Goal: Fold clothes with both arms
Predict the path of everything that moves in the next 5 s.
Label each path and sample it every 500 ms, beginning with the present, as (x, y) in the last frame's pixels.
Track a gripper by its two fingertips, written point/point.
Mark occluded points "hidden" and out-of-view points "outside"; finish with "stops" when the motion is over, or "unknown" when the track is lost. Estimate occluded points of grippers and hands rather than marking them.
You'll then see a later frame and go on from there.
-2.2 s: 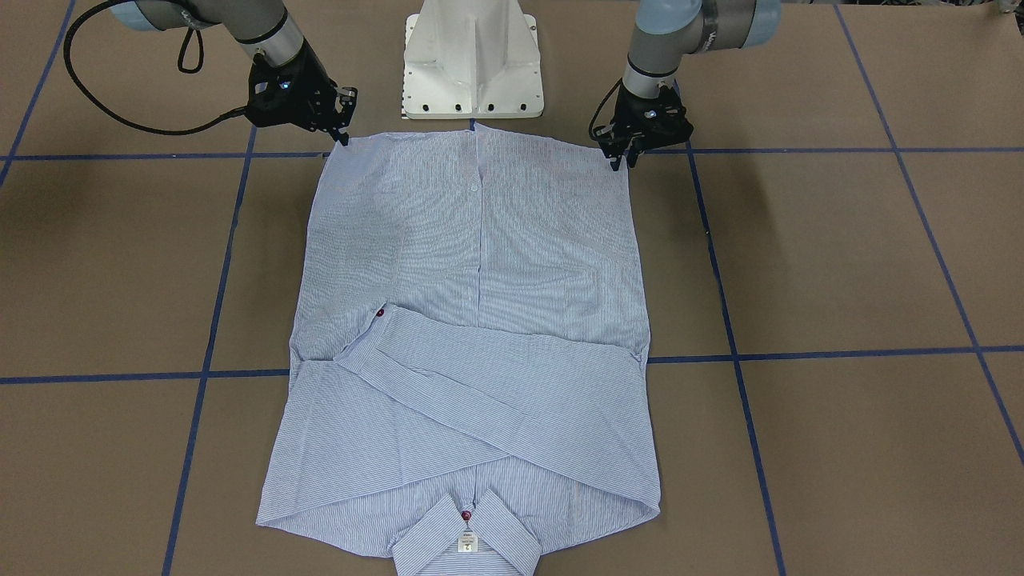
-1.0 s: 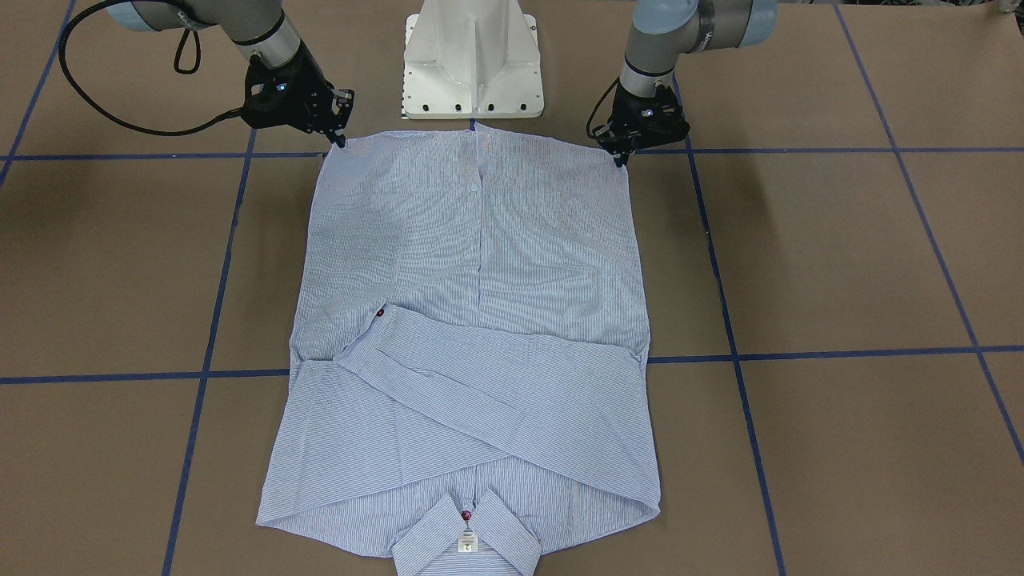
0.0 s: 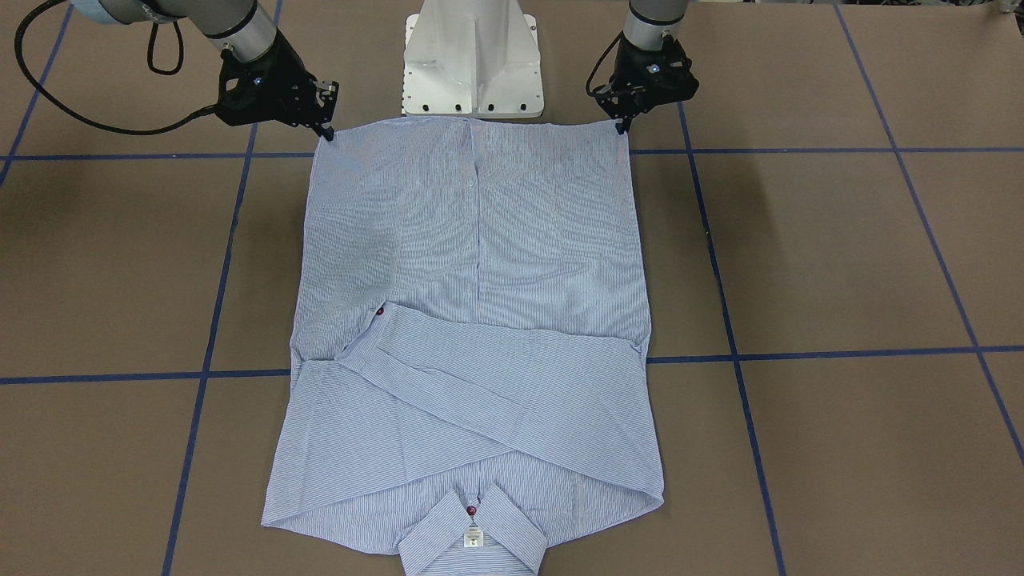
light blue striped shirt: (470, 338) (470, 335) (469, 333) (469, 333) (470, 298) (471, 263) (472, 245) (473, 245) (473, 245) (476, 278) (477, 301)
robot's left gripper: (621, 133)/(620, 133) (622, 134)/(622, 134) (627, 138)/(626, 138) (623, 132)/(622, 132) (619, 104)/(618, 104) (612, 62)/(612, 62) (602, 20)/(601, 20) (599, 34)/(598, 34) (613, 83)/(612, 83) (656, 142)/(655, 142) (656, 208)/(655, 208)
robot's right gripper: (330, 139)/(329, 139) (318, 143)/(317, 143) (310, 145)/(309, 145) (309, 137)/(309, 137) (311, 101)/(310, 101) (307, 55)/(306, 55) (308, 23)/(307, 24) (300, 56)/(299, 56) (288, 118)/(287, 119) (285, 174)/(284, 174) (288, 244)/(287, 244)

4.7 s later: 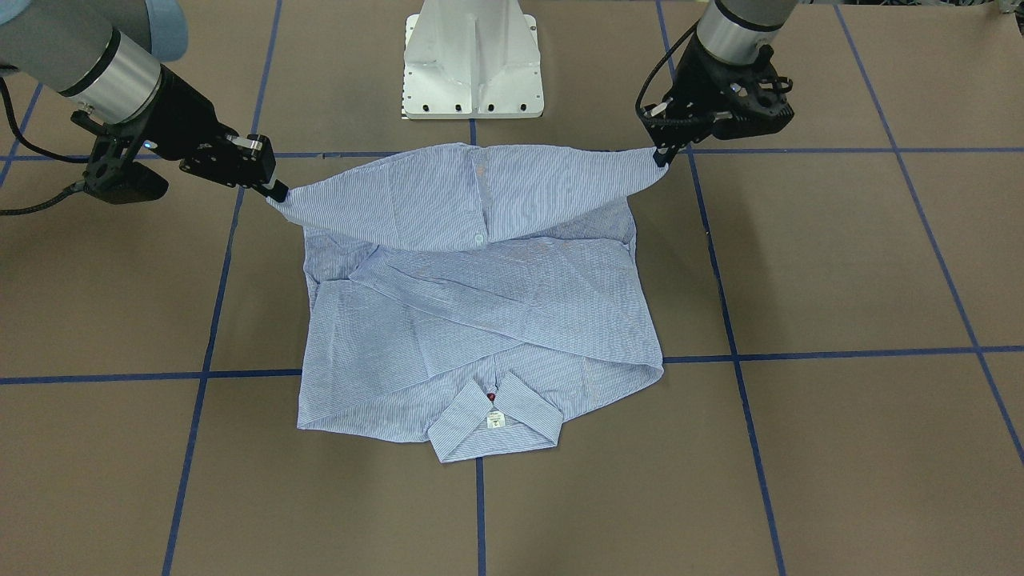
light blue striped shirt: (477, 294) (477, 305) (478, 317) (478, 328) stops
robot's left gripper: (660, 165)/(659, 165) (661, 235)/(661, 235) (675, 290)/(674, 291) (675, 320)/(675, 320) (682, 332)/(682, 332) (687, 334)/(686, 334) (687, 335)/(686, 335) (699, 333)/(678, 339) (719, 324)/(668, 336) (719, 299)/(666, 311) (716, 272)/(661, 284)
robot's right gripper: (284, 199)/(283, 199) (289, 268)/(288, 268) (292, 317)/(291, 317) (288, 340)/(287, 340) (294, 360)/(293, 360) (287, 364)/(286, 364) (289, 365)/(288, 365) (292, 375)/(268, 372) (297, 373)/(239, 367) (305, 314)/(249, 312) (318, 265)/(266, 267)

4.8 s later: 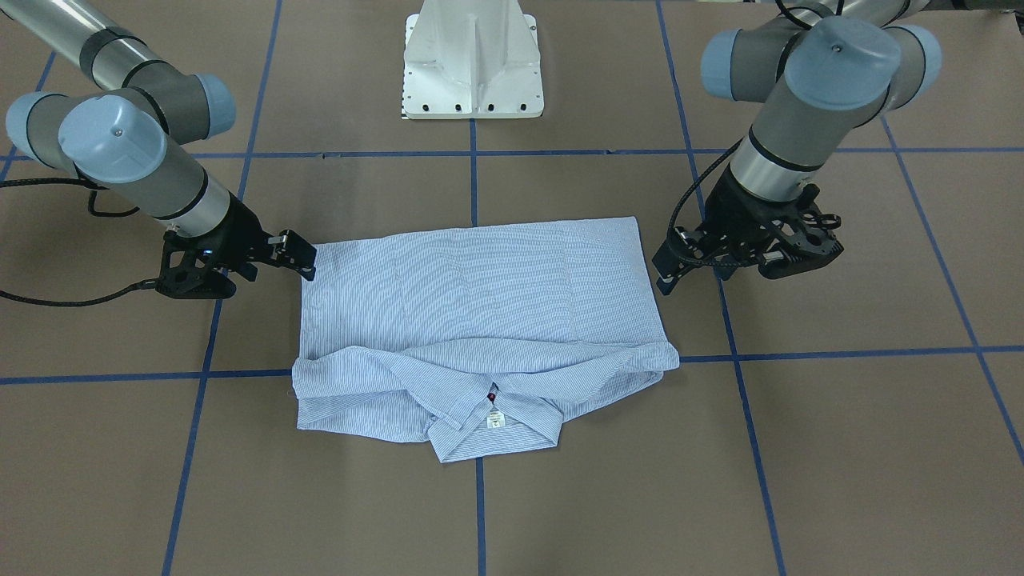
light blue striped shirt: (478, 330) (478, 330) (478, 330) (478, 330) (478, 330) (478, 330) (478, 330) (458, 310) (436, 289) (403, 252) (370, 213)
robot's left gripper: (718, 278)/(664, 291) (714, 269)/(659, 280) (714, 268)/(659, 280) (715, 269)/(659, 280) (714, 269)/(659, 280) (715, 269)/(659, 281) (715, 269)/(659, 281) (714, 266)/(658, 277) (715, 260)/(659, 271) (714, 256)/(657, 266) (706, 244)/(649, 251)
robot's right gripper: (311, 277)/(258, 278) (328, 257)/(276, 259) (330, 257)/(297, 259) (328, 261)/(305, 262) (321, 266)/(300, 267) (326, 263)/(305, 264) (319, 262)/(315, 262) (309, 229)/(308, 229) (293, 144)/(292, 144) (267, 96)/(267, 96) (259, 75)/(253, 76)

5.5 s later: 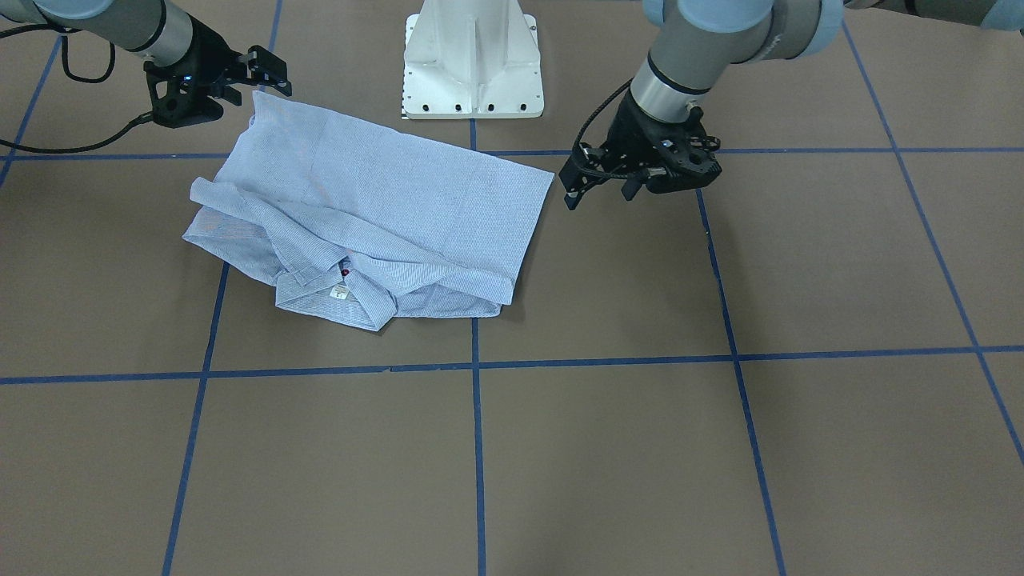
light blue striped shirt: (370, 213) (370, 213) (370, 213) (370, 213) (370, 213) (370, 213) (370, 213) (384, 228) (400, 244) (413, 278) (424, 312)
robot's left gripper: (623, 198)/(571, 206) (562, 160)/(519, 174) (555, 162)/(519, 180) (558, 169)/(525, 187) (556, 173)/(529, 189) (553, 178)/(532, 190) (542, 181)/(541, 182) (552, 189)/(551, 189) (565, 253)/(564, 254) (554, 354)/(553, 355) (560, 431)/(559, 431)
robot's right gripper: (289, 93)/(243, 102) (274, 115)/(224, 129) (267, 118)/(217, 133) (267, 118)/(216, 133) (266, 119)/(216, 134) (264, 120)/(214, 135) (261, 123)/(210, 138) (256, 126)/(206, 140) (252, 131)/(201, 144) stops

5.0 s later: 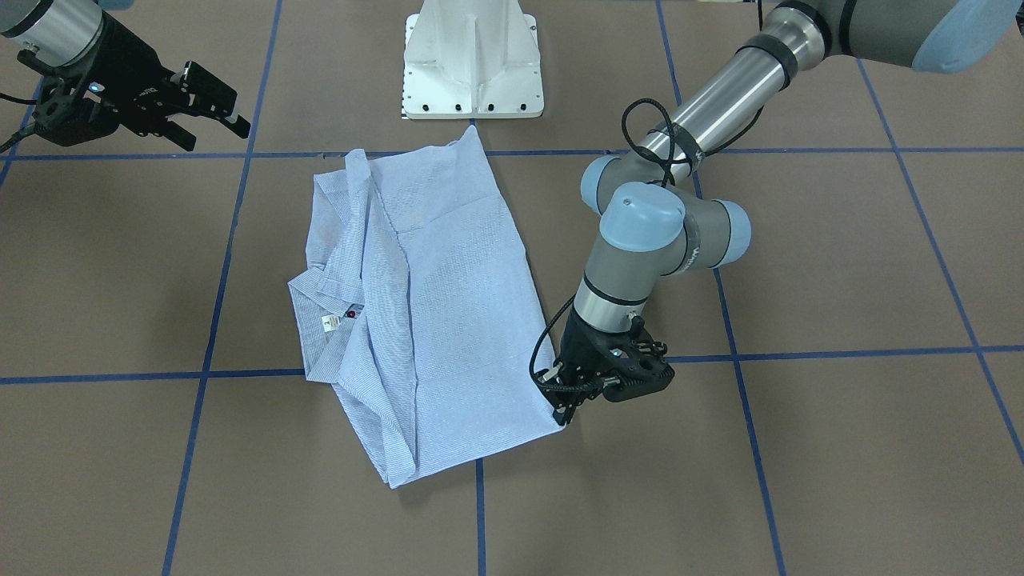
light blue striped shirt: (424, 310) (430, 326) stops
robot's left gripper: (561, 427)/(560, 427) (534, 460)/(533, 460) (526, 463)/(514, 465) (566, 433)/(510, 438) (625, 365)/(571, 366) (676, 282)/(620, 279) (683, 264)/(627, 260) (678, 264)/(623, 259) (667, 261)/(612, 257) (654, 258)/(600, 254) (643, 253)/(590, 249)
robot's right gripper: (247, 134)/(197, 146) (246, 135)/(196, 147) (243, 142)/(192, 155) (264, 160)/(210, 173) (316, 178)/(257, 190) (383, 211)/(321, 219) (413, 245)/(355, 255) (425, 256)/(371, 266) (417, 260)/(364, 268) (403, 262)/(350, 269) (366, 266)/(310, 274)

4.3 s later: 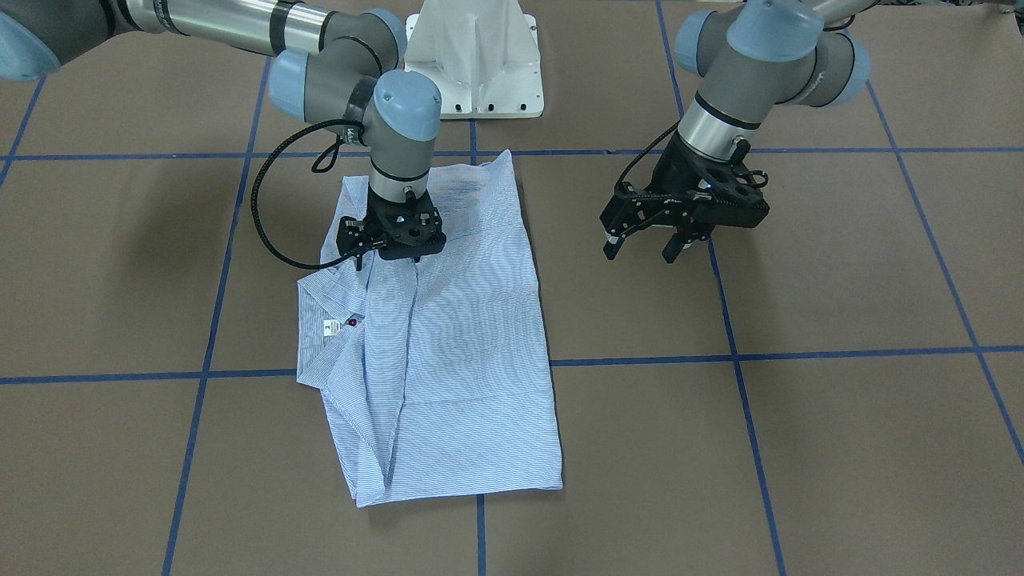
robot's left gripper: (661, 260)/(607, 256) (648, 255)/(594, 251) (637, 252)/(584, 247) (628, 248)/(574, 242) (629, 248)/(574, 241) (625, 251)/(569, 244) (616, 251)/(559, 242) (610, 250)/(552, 240) (610, 247)/(552, 237) (571, 212)/(518, 205) (532, 171)/(484, 168)
robot's right gripper: (410, 260)/(357, 268) (391, 266)/(336, 273) (333, 267)/(275, 274) (307, 272)/(246, 281) (351, 292)/(290, 308) (370, 322)/(311, 339) (338, 348)/(277, 365) (276, 377)/(210, 394) (278, 365)/(210, 386) (264, 292)/(197, 313) (257, 233)/(192, 250)

